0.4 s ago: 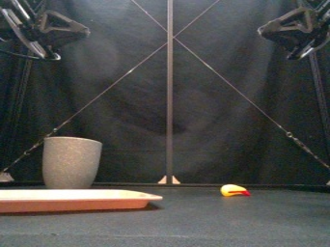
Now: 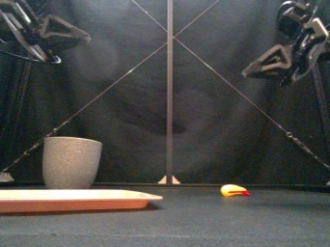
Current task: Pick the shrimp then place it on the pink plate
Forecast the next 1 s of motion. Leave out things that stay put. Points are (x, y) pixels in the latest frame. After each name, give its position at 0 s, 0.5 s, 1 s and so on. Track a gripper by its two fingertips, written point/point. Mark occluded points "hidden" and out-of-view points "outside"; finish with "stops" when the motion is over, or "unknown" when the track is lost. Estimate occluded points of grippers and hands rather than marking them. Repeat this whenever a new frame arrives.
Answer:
robot's right gripper: (248, 66)/(248, 67) (242, 104)/(238, 116) (227, 147)/(224, 152)

